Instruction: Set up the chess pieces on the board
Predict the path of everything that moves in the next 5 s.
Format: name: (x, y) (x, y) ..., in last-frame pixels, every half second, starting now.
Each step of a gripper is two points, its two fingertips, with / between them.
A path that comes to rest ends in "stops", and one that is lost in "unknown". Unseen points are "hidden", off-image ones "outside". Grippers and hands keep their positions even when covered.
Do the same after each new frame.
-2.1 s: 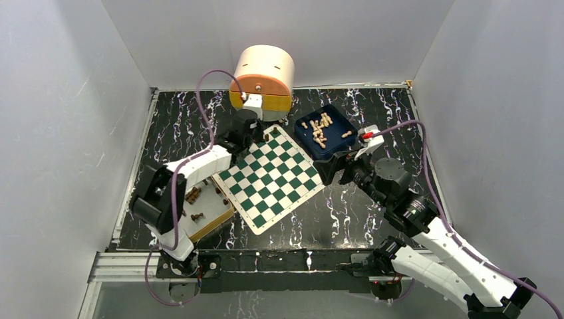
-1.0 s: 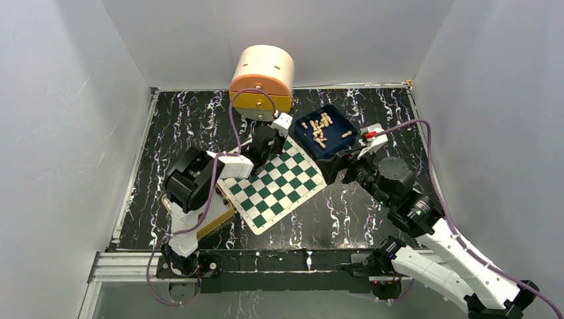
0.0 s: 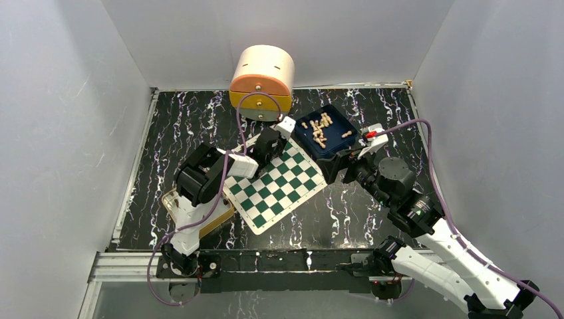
robot's left gripper: (281, 137)/(283, 138) (281, 134)/(283, 136) (281, 135)/(283, 136) (279, 134)/(284, 137) (277, 133)/(286, 138) (269, 119)/(282, 124) (227, 135)/(238, 134) (205, 172)/(209, 171) (198, 174)/(210, 175) (212, 180)/(221, 187) (215, 173)/(227, 183)

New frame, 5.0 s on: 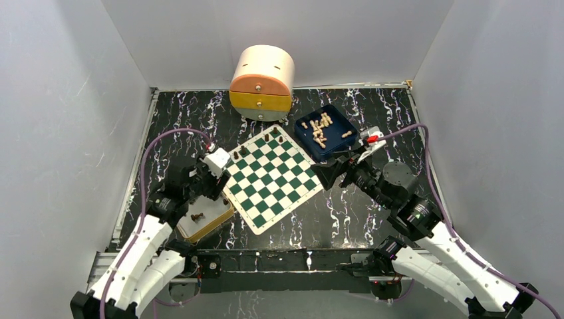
robot's left gripper: (214, 172)/(226, 182) (205, 177)/(216, 188) (206, 181)/(213, 189) (210, 185)/(216, 192) (212, 186)/(217, 192) (215, 186)/(219, 192) (217, 188)/(220, 192) (217, 189)/(218, 190) (213, 187)/(214, 188) (206, 182)/(208, 184) (206, 159)/(208, 161)

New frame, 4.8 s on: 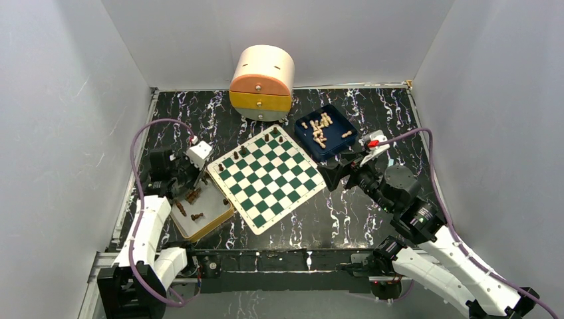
robot's left gripper: (202, 171)/(204, 173) (223, 151)/(225, 153) (267, 145)/(269, 147) (273, 137)/(274, 139) (275, 142)/(277, 144) stops

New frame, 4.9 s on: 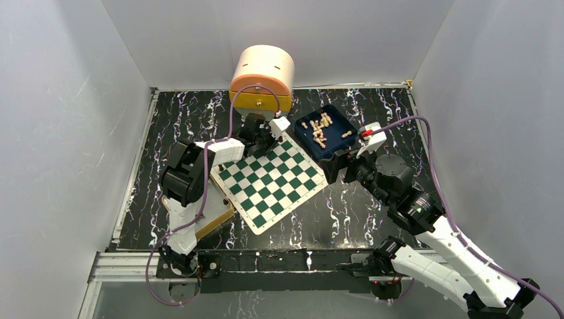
robot's left gripper: (271, 143)/(274, 147) (271, 143)/(273, 147) (270, 142)/(273, 145) (267, 146)/(270, 150) (241, 135)/(256, 145) (194, 157)/(205, 156) (179, 189)/(186, 184) (183, 212)/(188, 206) (188, 215)/(192, 210) (188, 219)/(192, 214) (187, 214)/(189, 212)

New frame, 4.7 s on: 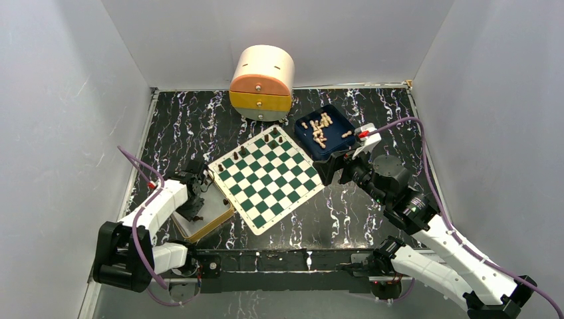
dark brown chess pawn: (198, 218) hidden hidden hidden hidden hidden hidden (265, 148) stops
robot's left gripper: (189, 218)/(192, 214) (184, 206)/(186, 204) (182, 189)/(185, 188) (204, 154)/(207, 153) (238, 141)/(240, 141) (265, 149)/(267, 150) (268, 144)/(270, 145) (266, 147)/(267, 149) (264, 147)/(268, 149) (262, 145)/(269, 148) (241, 129)/(250, 130)

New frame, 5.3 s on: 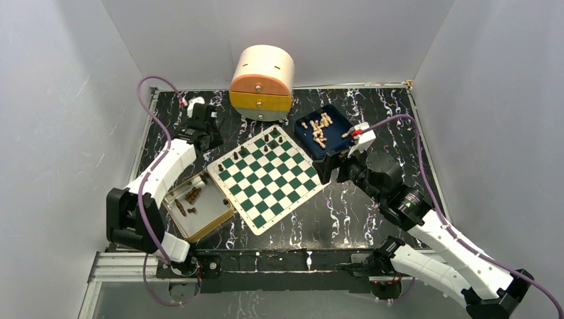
robot's left gripper: (209, 143)/(217, 141) (193, 176)/(199, 172) (186, 202)/(193, 195) (183, 202)/(188, 194) (182, 215)/(185, 208) (184, 212)/(186, 205) (185, 211)/(186, 207) (187, 212)/(187, 209) (181, 197)/(182, 194) (200, 173)/(201, 171) (244, 155)/(246, 153)
robot's right gripper: (313, 162)/(337, 152) (313, 162)/(336, 153) (312, 164)/(336, 155) (313, 163)/(337, 154) (313, 163)/(337, 154) (313, 163)/(336, 154) (313, 163)/(336, 154) (313, 163)/(336, 154) (310, 164)/(333, 156) (294, 169)/(313, 163) (267, 164)/(283, 156)

